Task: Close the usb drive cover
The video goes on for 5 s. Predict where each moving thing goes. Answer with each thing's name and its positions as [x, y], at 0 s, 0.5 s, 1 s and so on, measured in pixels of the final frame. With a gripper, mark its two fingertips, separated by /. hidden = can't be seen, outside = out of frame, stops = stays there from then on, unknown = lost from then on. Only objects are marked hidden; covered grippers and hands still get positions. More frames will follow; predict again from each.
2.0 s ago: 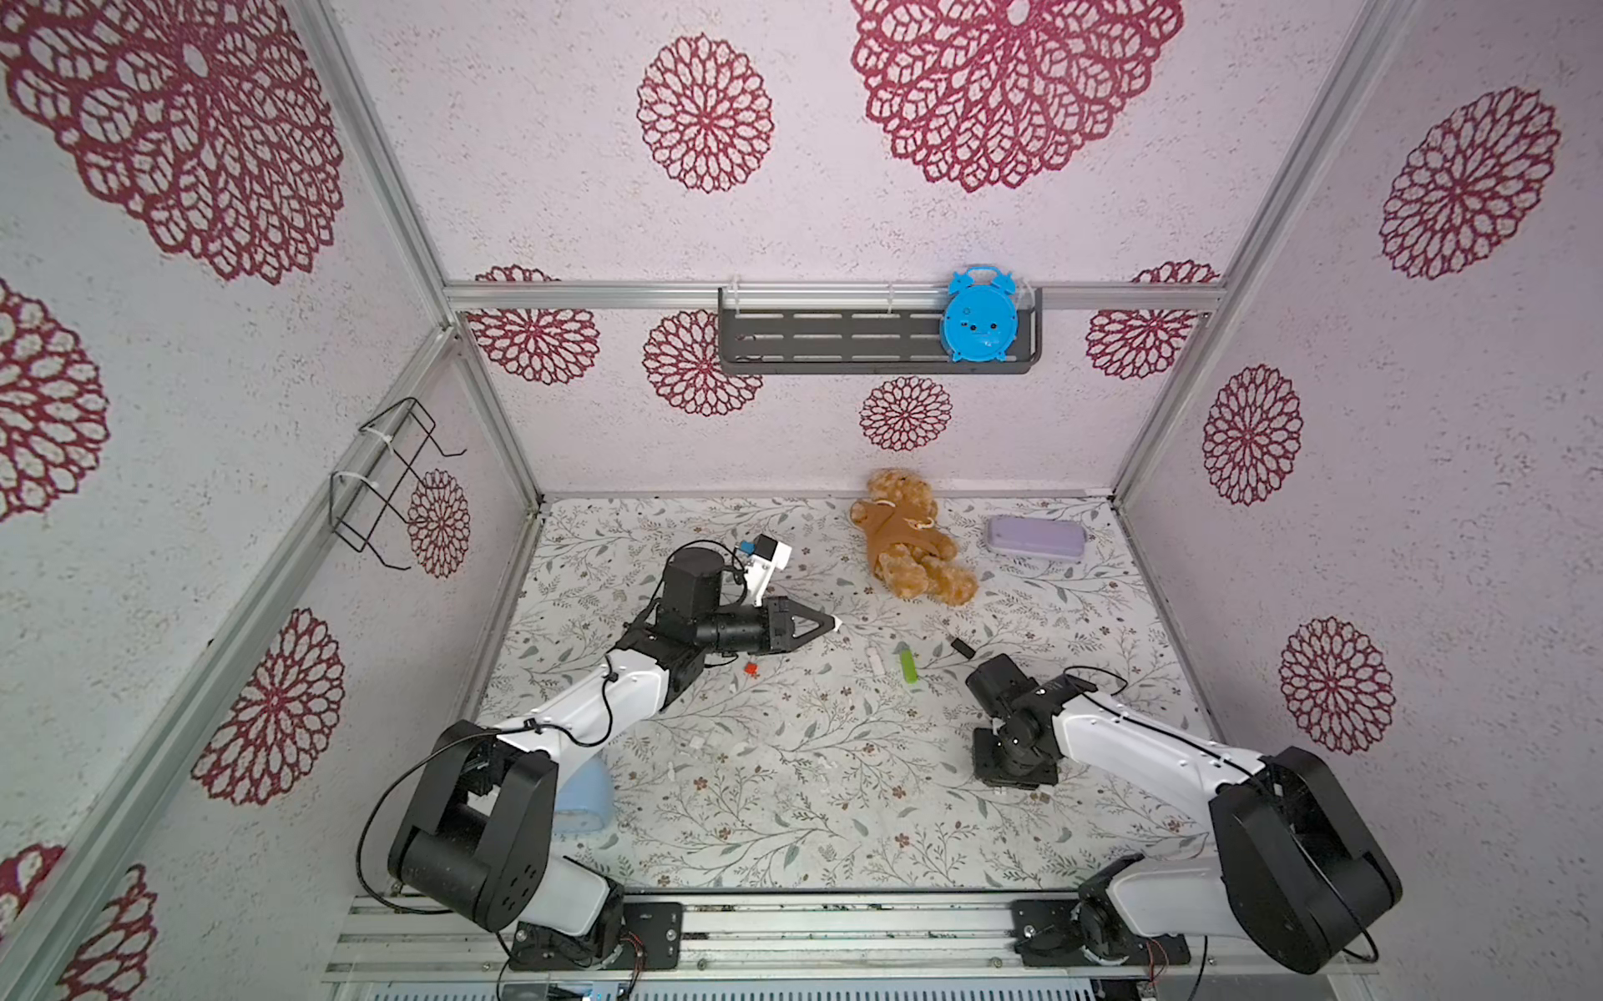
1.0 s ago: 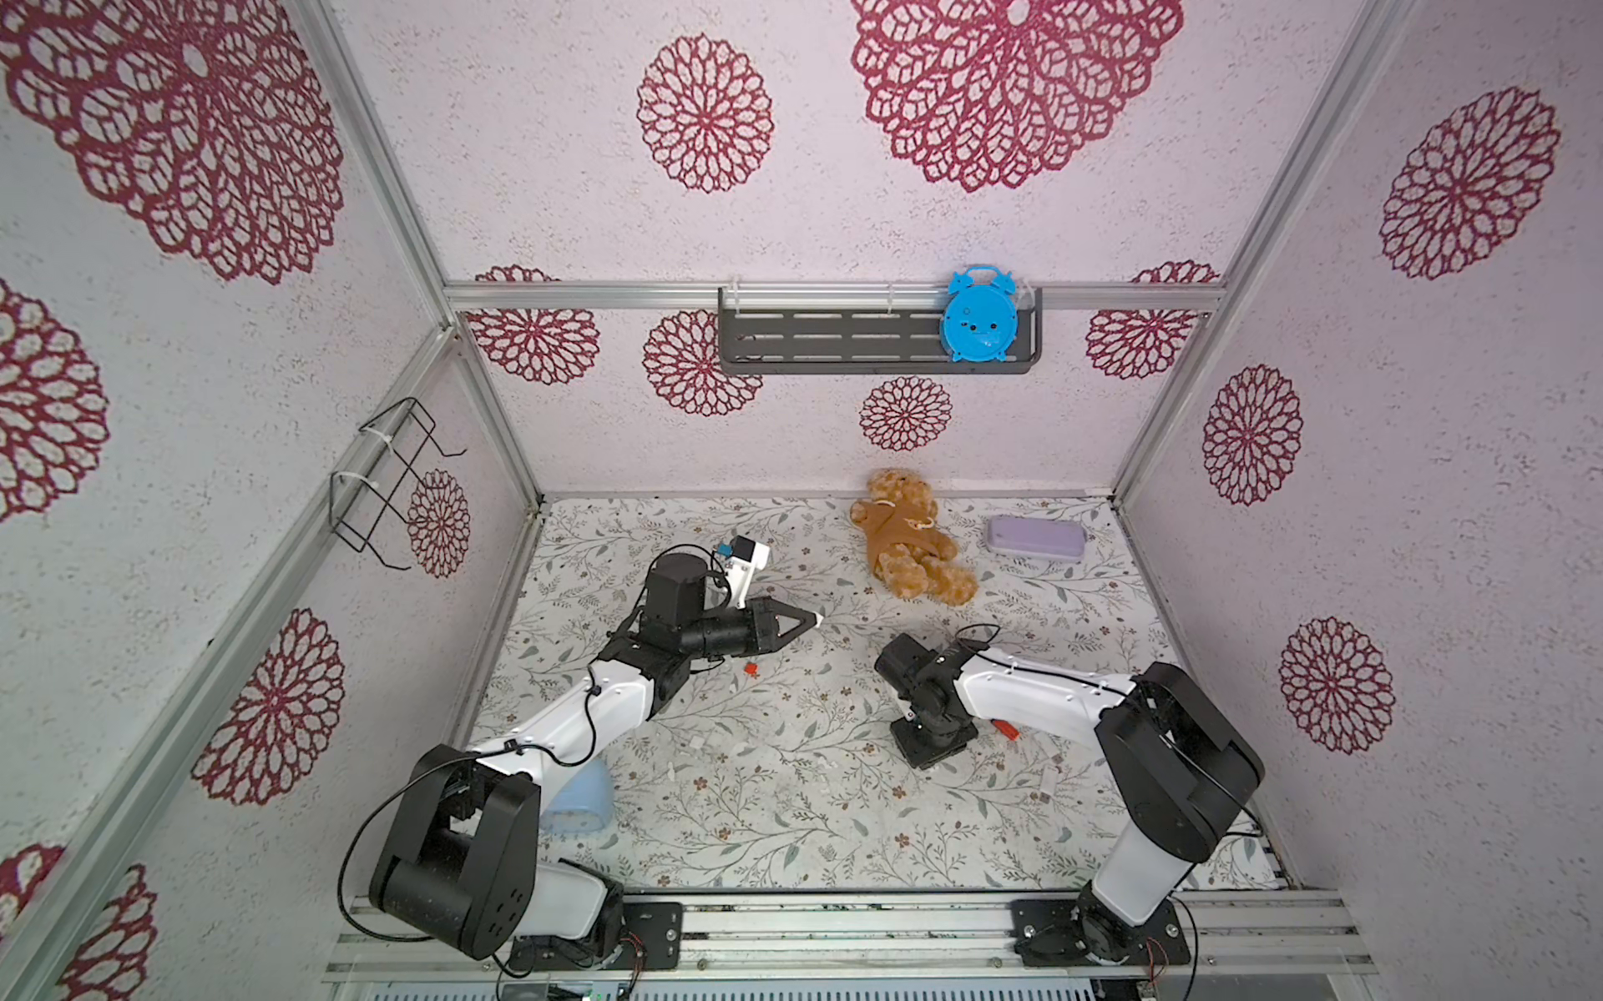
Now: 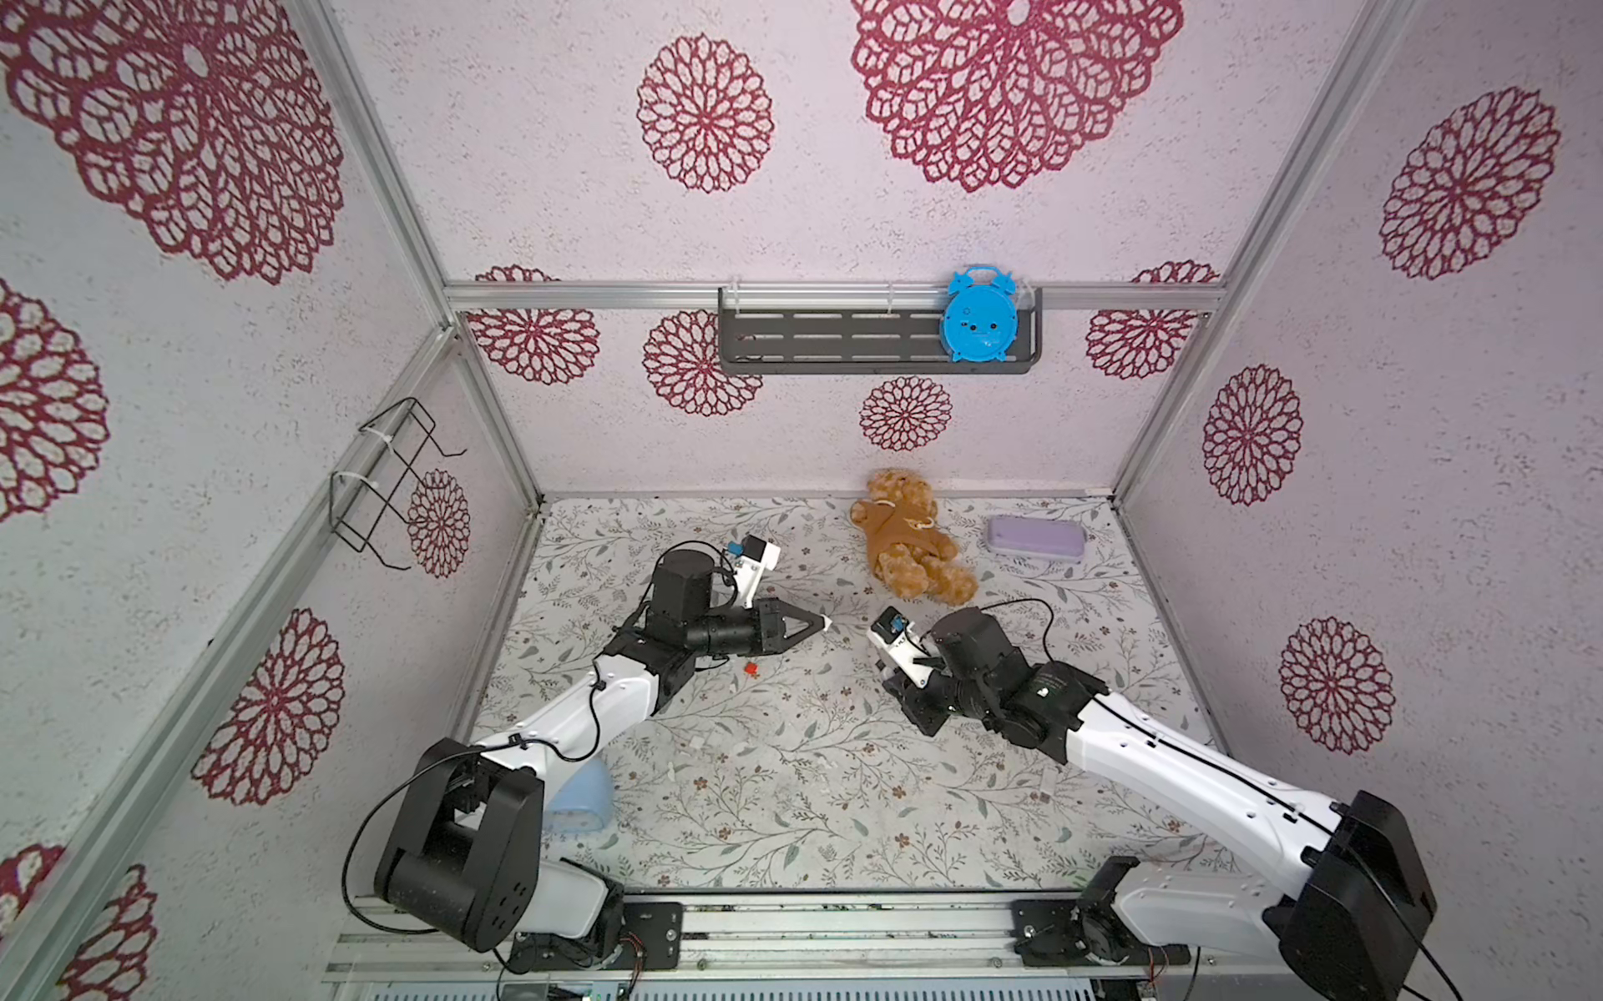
white usb drive: [884, 668] [874, 660] [864, 651] [854, 643] stops
robot's right gripper: [886, 687]/[894, 677] [866, 665]/[874, 654] [854, 659]/[862, 648] [853, 656]/[861, 646] [853, 656]/[860, 646] [852, 655]/[860, 645] [848, 648]/[856, 639] stops

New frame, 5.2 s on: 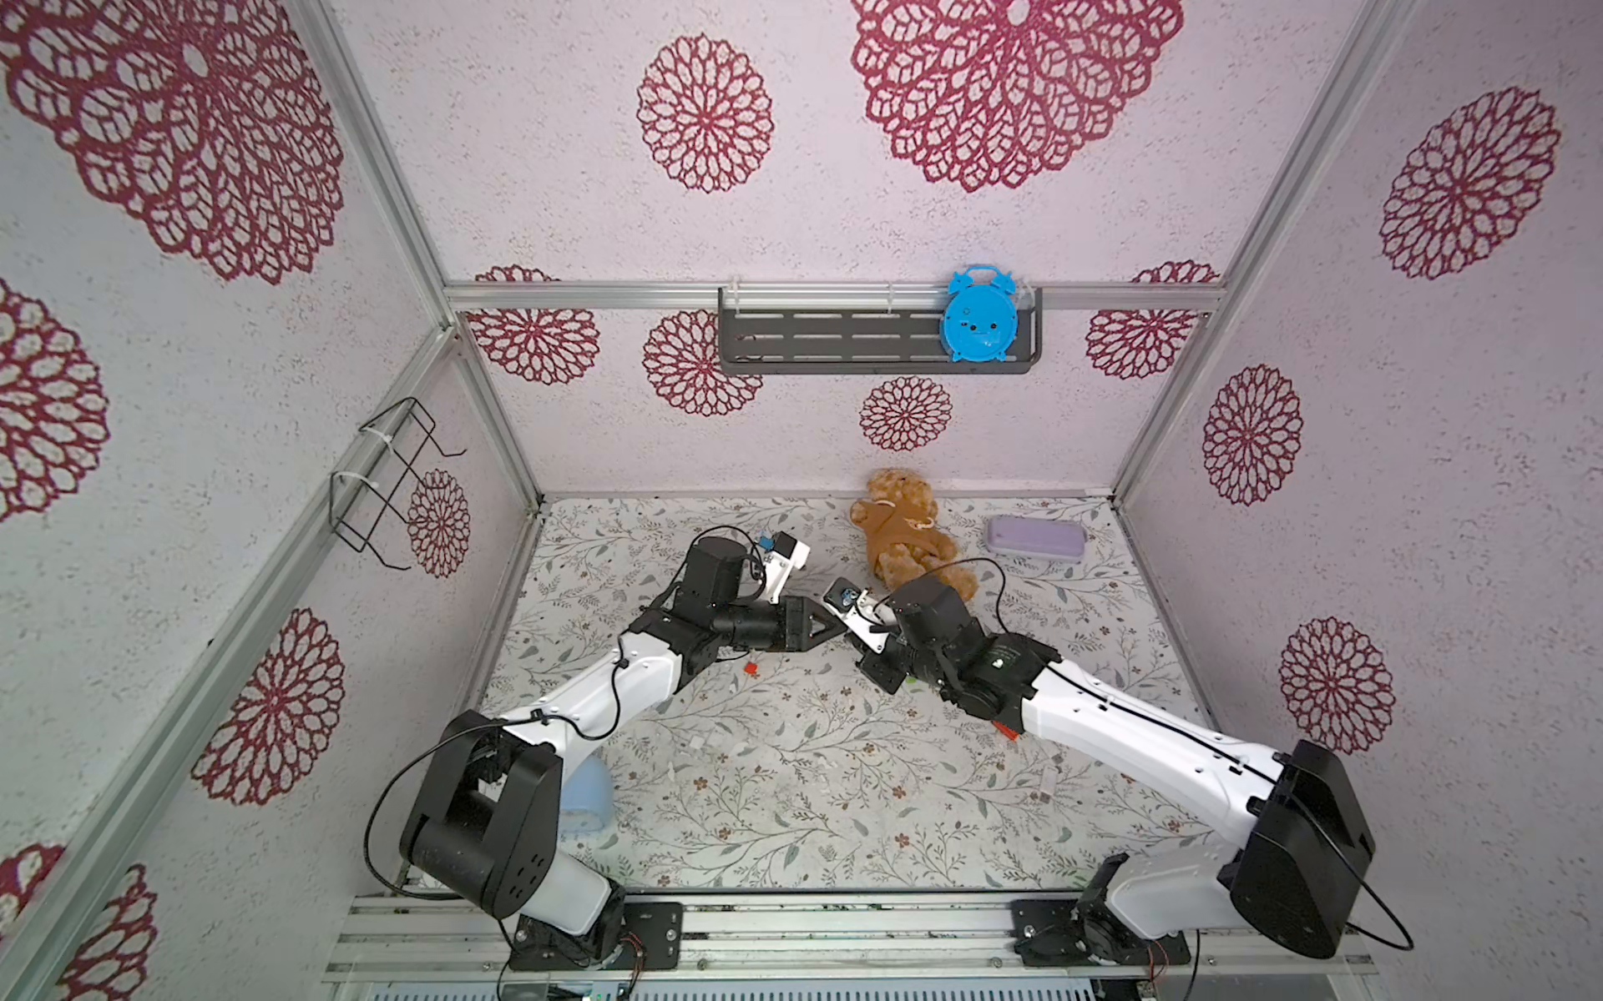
robot's left gripper: [835, 626]/[846, 625] [751, 613]/[793, 609] [679, 614]/[736, 603] [671, 615]/[728, 602] [663, 619]/[720, 604] [609, 638]/[663, 606] [597, 652]/[650, 617] [599, 657]/[650, 623] [601, 659]/[652, 624] [611, 660]/[660, 626] [637, 660]/[680, 627]
robot's right gripper: [849, 636]/[856, 626] [860, 655]/[869, 649] [844, 663]/[853, 659] [842, 663]/[853, 658] [836, 666]/[856, 657] [769, 649]/[787, 629] [748, 677]/[761, 655] [745, 678]/[755, 658] [746, 677]/[752, 666] [803, 720]/[808, 708] [864, 770]/[872, 749]

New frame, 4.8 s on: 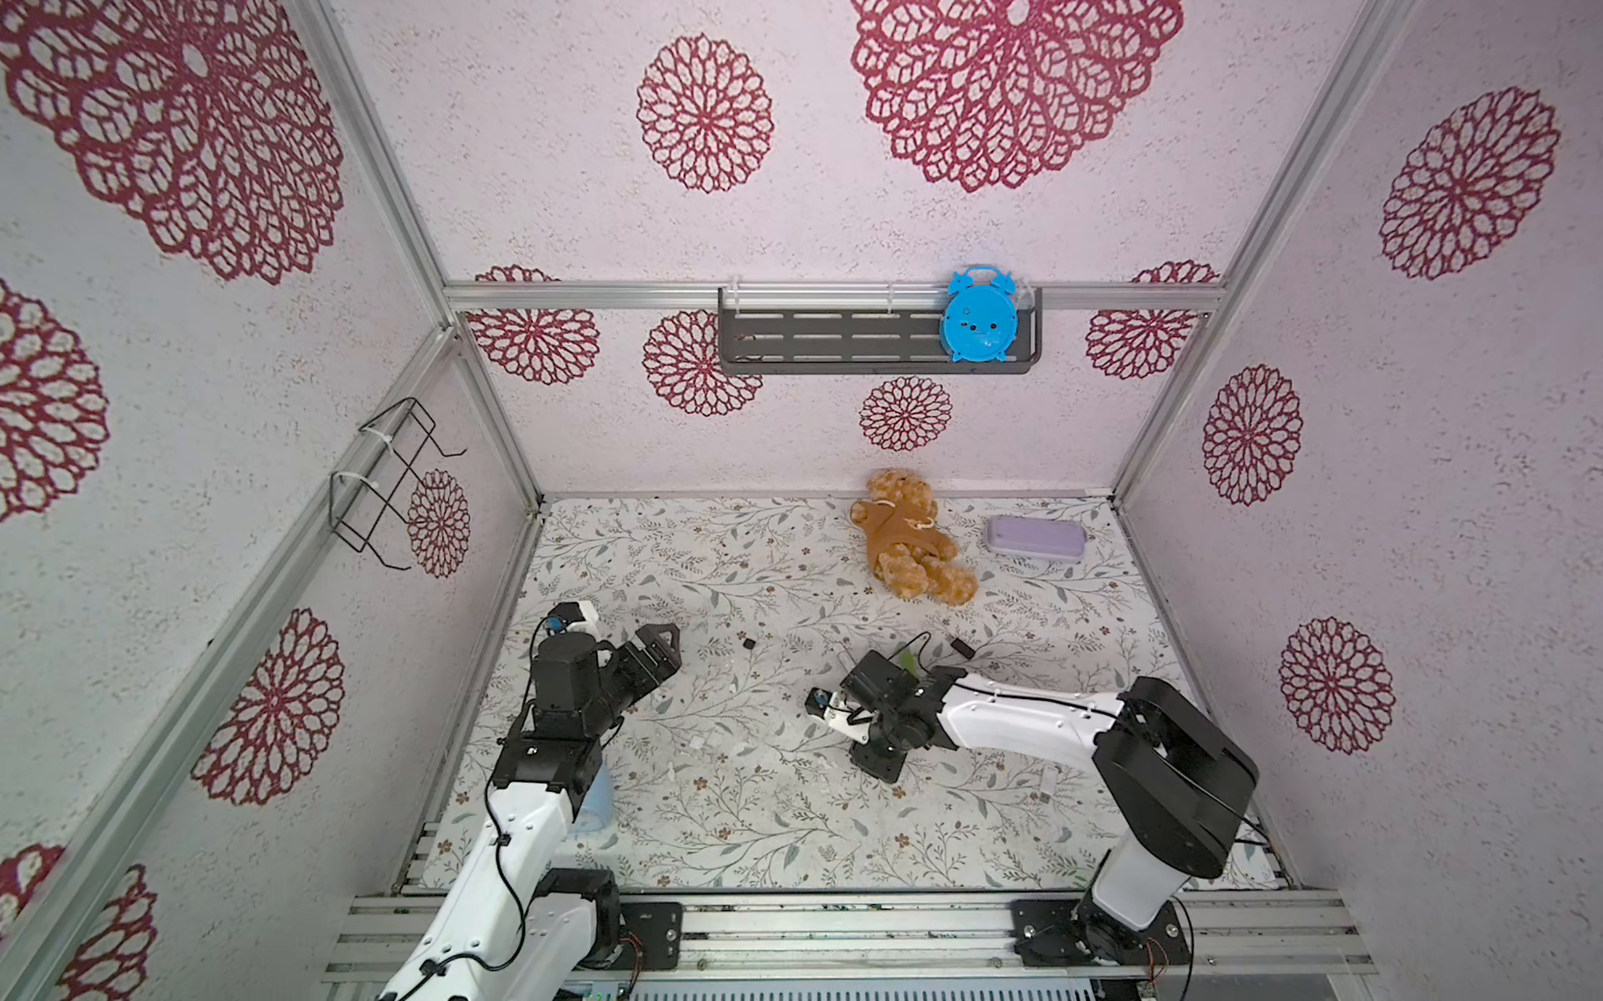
robot's left gripper: [631, 661]/[676, 629] [639, 656]/[681, 624] [644, 657]/[686, 626] [651, 660]/[693, 630] [663, 660]/[704, 632] [755, 648]/[782, 635] [823, 657]/[836, 653] [840, 664]/[850, 661] stops
robot's right gripper: [860, 762]/[866, 747] [869, 775]/[878, 753] [867, 771]/[875, 751] [866, 766]/[872, 751] [867, 760]/[872, 749] [860, 697]/[866, 686] [855, 680]/[862, 668] [851, 674]/[858, 663] [848, 670]/[854, 658] [847, 670]/[854, 658] [875, 667]/[898, 643]

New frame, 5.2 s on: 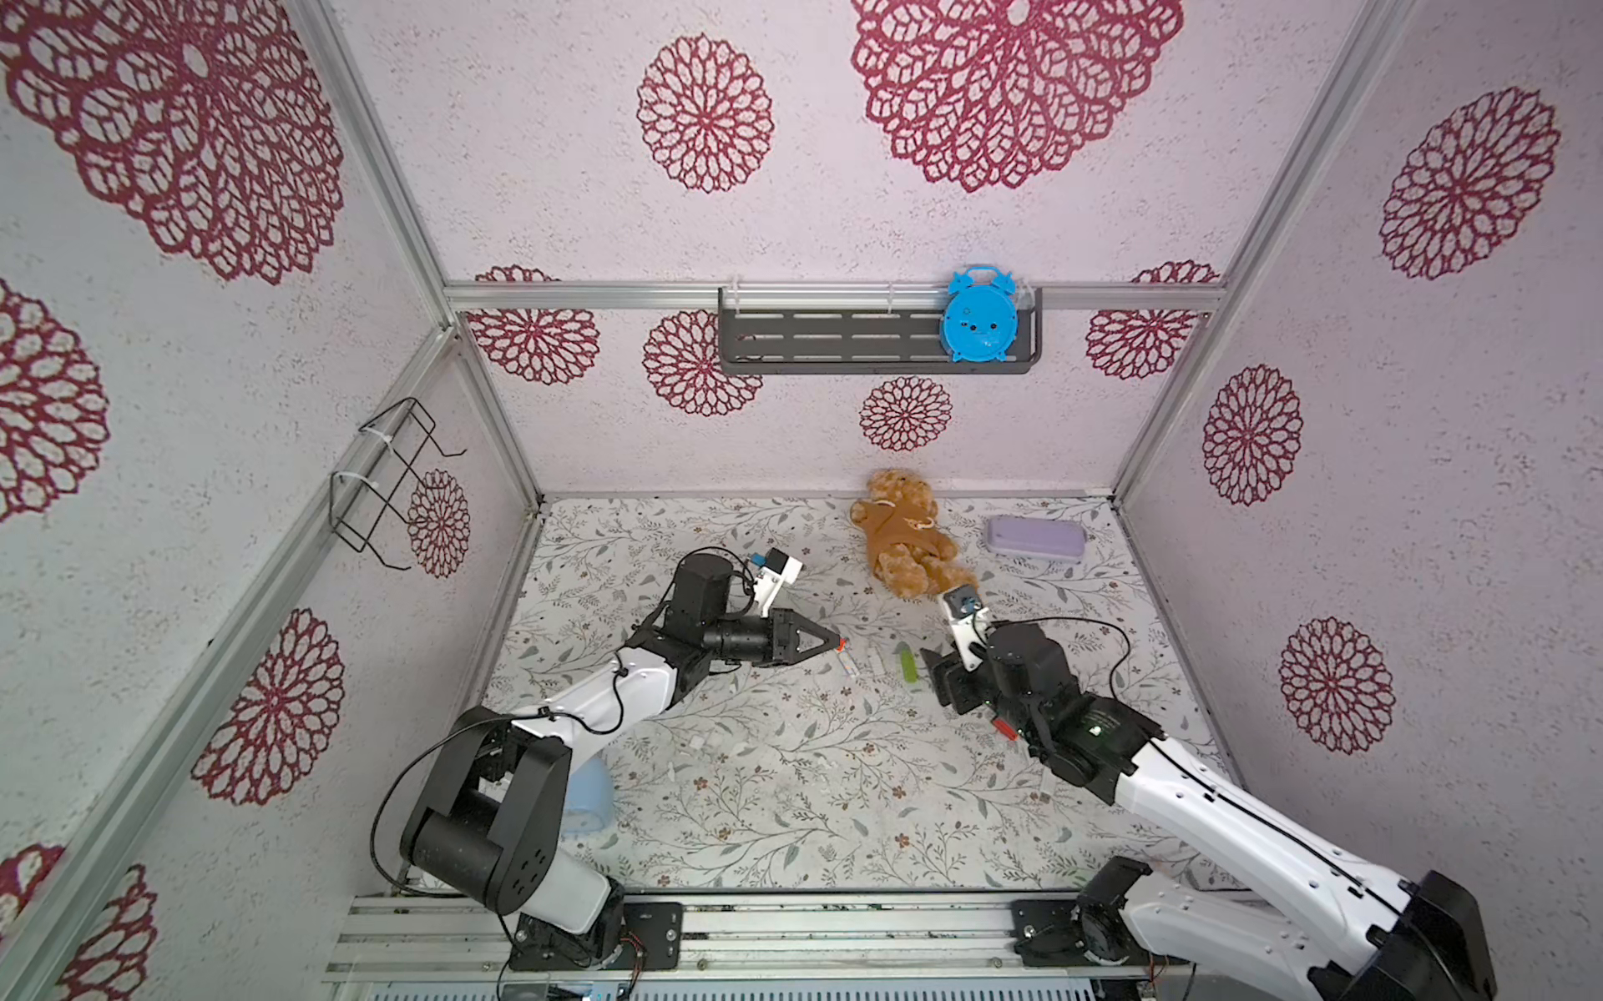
red usb cap: [844, 643] [836, 629] [834, 623] [834, 623] [834, 623] [829, 618] [823, 618] [822, 623] [827, 636] [837, 643] [847, 651]
red usb drive: [1004, 728] [1004, 728] [1004, 728] [1004, 728] hidden hidden hidden hidden hidden hidden [867, 668]
robot's right gripper: [923, 653]/[969, 629] [992, 685]/[1042, 696] [986, 710]/[1021, 714] [981, 727]/[1008, 727] [982, 735]/[999, 734] [939, 736]/[951, 732] [913, 745]/[928, 738] [913, 744]/[924, 739] [894, 690]/[903, 681] [883, 683]/[890, 672] [869, 675]/[875, 664]

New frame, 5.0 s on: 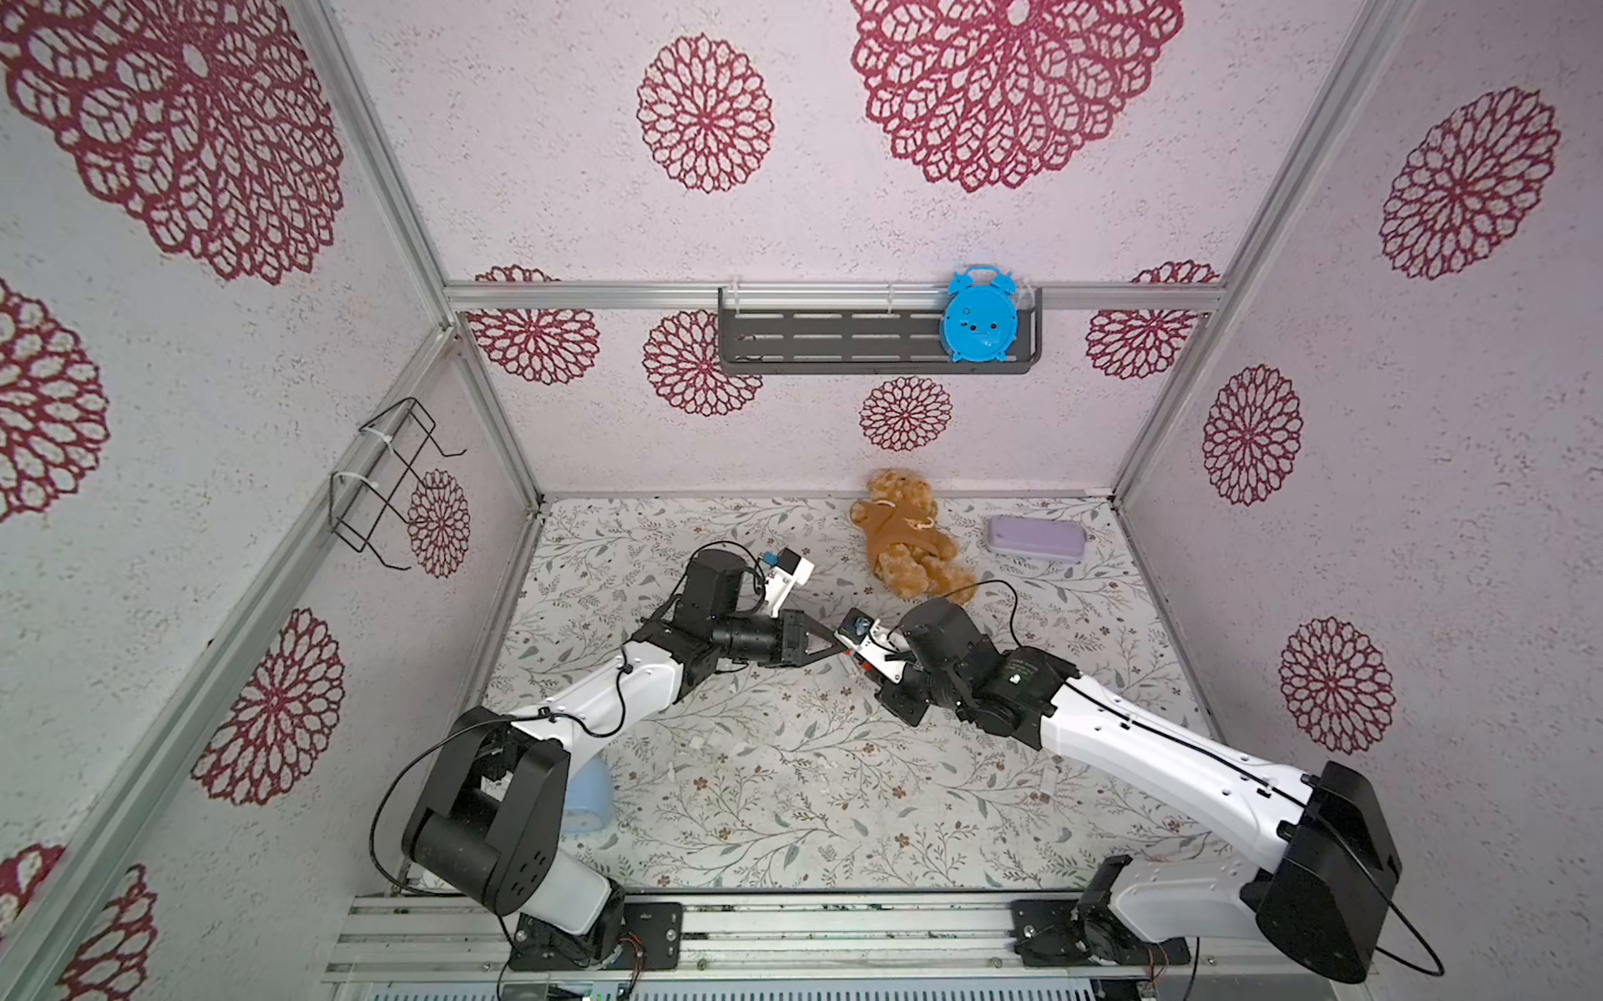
red usb cap: [847, 651] [848, 652] [850, 654] [852, 655] [852, 654] [852, 653] [854, 652] [861, 648] [922, 650] hidden hidden
red usb drive: [867, 668] [867, 668] [867, 668] [866, 668] [863, 663] [862, 661] [863, 659] [869, 656] [928, 658] hidden hidden
robot's left gripper: [844, 646]/[846, 646] [848, 647]/[851, 646] [852, 648]/[855, 648] [852, 654]/[855, 654] [855, 651]/[858, 651] [856, 647]/[859, 647] [856, 650]/[859, 649] [857, 638]/[866, 638] [801, 602]/[833, 606] [710, 599]/[767, 599] [688, 601]/[747, 596]
robot's right gripper: [869, 675]/[875, 664] [867, 673]/[873, 663] [866, 671]/[872, 660] [866, 673]/[871, 662] [866, 669]/[872, 658] [864, 663]/[871, 652] [864, 666]/[870, 655] [869, 658]/[876, 648] [924, 671]/[934, 665] [924, 697]/[934, 695] [889, 715]/[899, 712]

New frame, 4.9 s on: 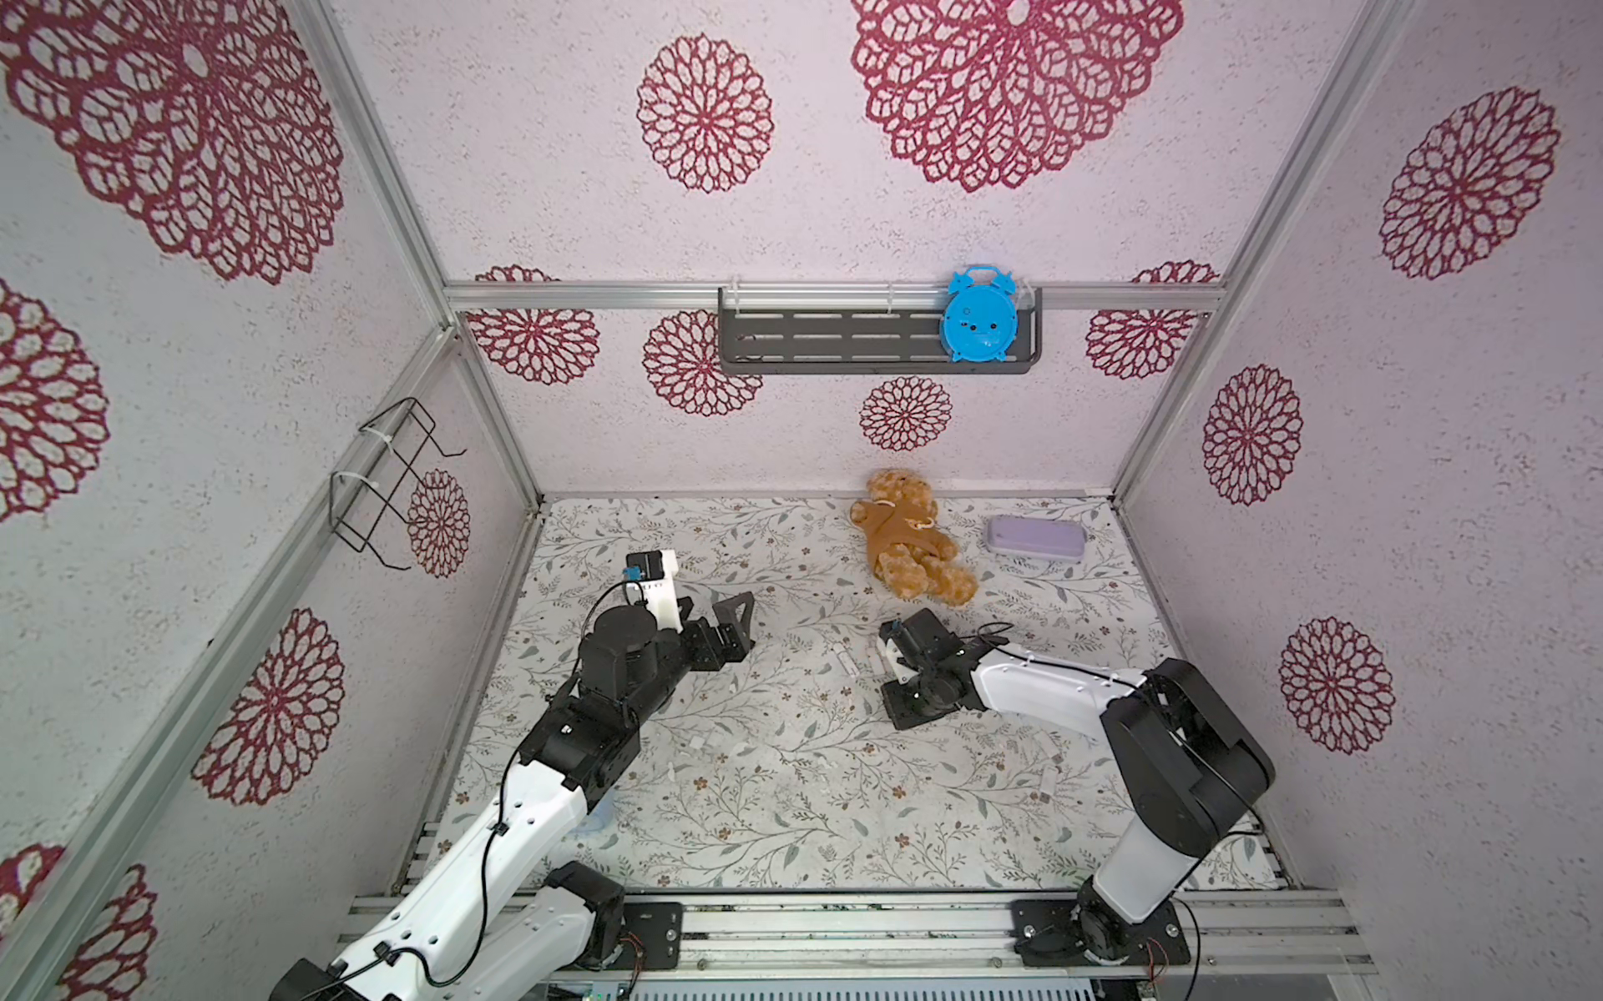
robot's left gripper: [690, 600]/[749, 596] [672, 613]/[731, 601] [709, 641]/[750, 635] [727, 650]/[760, 649] [731, 643]/[758, 645] [738, 644]/[763, 648] [742, 644]/[759, 647] [745, 646]/[757, 650] [783, 705]/[794, 711] [831, 752]/[841, 762] [835, 744]/[852, 768]
robot's right gripper: [890, 713]/[901, 710] [880, 714]/[899, 706] [872, 675]/[905, 663] [874, 663]/[909, 650] [874, 663]/[910, 650] [873, 668]/[909, 654] [874, 673]/[910, 659] [877, 673]/[913, 659] [895, 670]/[934, 657] [955, 665]/[1002, 658] [962, 671]/[1016, 661]

